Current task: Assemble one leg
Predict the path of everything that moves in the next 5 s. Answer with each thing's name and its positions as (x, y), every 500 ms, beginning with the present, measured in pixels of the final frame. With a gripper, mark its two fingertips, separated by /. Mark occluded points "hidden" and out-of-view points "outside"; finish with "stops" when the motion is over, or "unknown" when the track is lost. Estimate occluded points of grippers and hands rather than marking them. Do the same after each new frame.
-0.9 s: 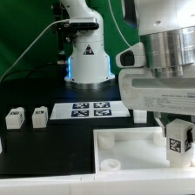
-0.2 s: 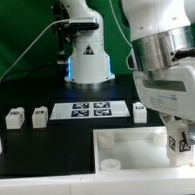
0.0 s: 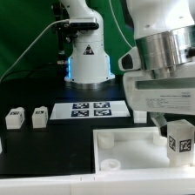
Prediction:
gripper: (172, 137)/outside (165, 140)/outside (168, 141)/outside (174, 139)/(193, 139) (173, 139)/(188, 142) (176, 138)/(185, 142) (171, 135)/outside (165, 138)/outside (162, 141)/outside (172, 139)/(191, 138) (174, 137)/(191, 140)

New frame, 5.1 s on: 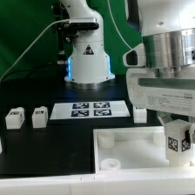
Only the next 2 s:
gripper: (176, 137)/(191, 141) (184, 139)/(185, 146) (182, 137)/(181, 150) (172, 132)/(193, 142) (171, 131)/outside

